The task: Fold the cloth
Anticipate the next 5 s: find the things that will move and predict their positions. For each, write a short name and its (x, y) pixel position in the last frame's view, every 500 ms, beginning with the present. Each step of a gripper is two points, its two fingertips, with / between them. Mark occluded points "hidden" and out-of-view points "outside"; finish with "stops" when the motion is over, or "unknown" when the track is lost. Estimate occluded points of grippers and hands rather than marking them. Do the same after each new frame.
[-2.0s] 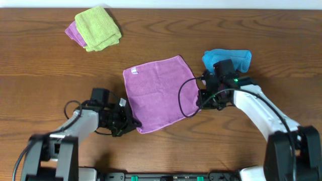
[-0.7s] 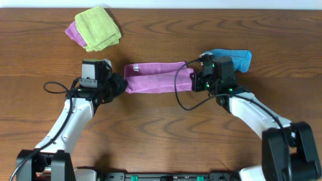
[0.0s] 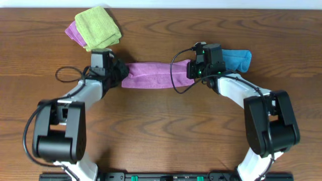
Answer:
purple cloth: (158, 75) (158, 73) (158, 73) (158, 73) (158, 73) (158, 73) (158, 73) (158, 72) (158, 68) (150, 71) (145, 72)
robot's left gripper: (127, 68)/(127, 68) (128, 66)/(128, 65) (119, 70)/(128, 63) (122, 57)/(122, 56) (136, 66)/(136, 66) (135, 74)/(135, 74) stops
robot's right gripper: (188, 65)/(188, 65) (189, 66)/(189, 66) (185, 67)/(196, 65) (184, 66)/(203, 65) (185, 70)/(202, 72) (183, 71)/(200, 75) (182, 70)/(195, 74) (186, 68)/(186, 68) (183, 59)/(183, 59) (162, 62)/(162, 62) (149, 57)/(149, 57)

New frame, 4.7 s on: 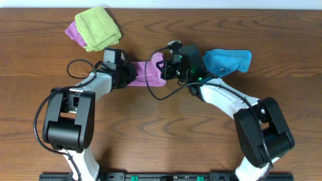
purple cloth: (147, 72) (144, 72) (140, 72) (137, 73) stops
robot's left gripper: (135, 75)/(135, 75) (132, 75)/(132, 74) (117, 65)/(117, 64) (105, 67)/(106, 67) (104, 68)/(104, 68) (102, 68)/(102, 68) (92, 66)/(96, 63) (79, 73)/(98, 60) (82, 82)/(101, 68) (99, 94)/(112, 79) (114, 97)/(123, 81)
robot's right gripper: (156, 65)/(156, 65) (147, 59)/(147, 59) (140, 66)/(140, 66) (132, 65)/(132, 65) (124, 67)/(134, 65) (118, 72)/(127, 69) (119, 74)/(127, 73) (114, 73)/(129, 68) (153, 73)/(173, 64) (193, 112)/(215, 103) (205, 118)/(228, 114)

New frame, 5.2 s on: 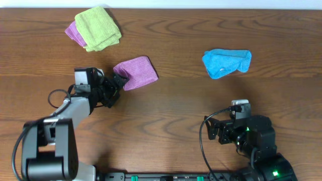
purple cloth: (136, 73) (137, 72) (135, 56) (121, 25) (99, 8) (91, 1) (97, 14) (96, 20) (97, 24) stops
robot's left gripper: (119, 94)/(128, 79) (130, 85)/(135, 75) (135, 65)/(135, 65) outside outside outside (92, 14)/(92, 13) (88, 29)/(94, 24) (76, 37)/(89, 24) (77, 15)/(78, 15) (88, 24)/(88, 23)

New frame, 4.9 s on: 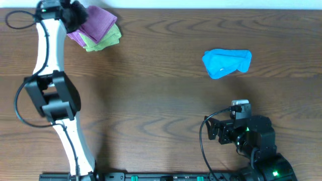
robot's left gripper: (86, 19)/(86, 18) (79, 26)/(79, 26) (77, 29)/(90, 19) (71, 29)/(91, 16) (76, 53)/(99, 45) (64, 47)/(91, 41) (74, 87)/(99, 83) (83, 118)/(107, 115) (87, 116)/(111, 118) stops
robot's right gripper: (205, 118)/(229, 115) (205, 118)/(229, 114) (205, 118)/(229, 115) (205, 118)/(229, 115) (205, 118)/(229, 115) (205, 118)/(229, 115) (205, 118)/(229, 115) (205, 118)/(229, 115) (205, 118)/(229, 115) (205, 118)/(229, 115) (218, 116)/(243, 116)

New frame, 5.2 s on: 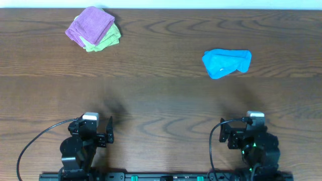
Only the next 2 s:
robot's right gripper: (222, 120)/(247, 120) (221, 126)/(246, 126) (220, 129)/(245, 128) (225, 128)/(250, 129) (224, 128)/(250, 129)

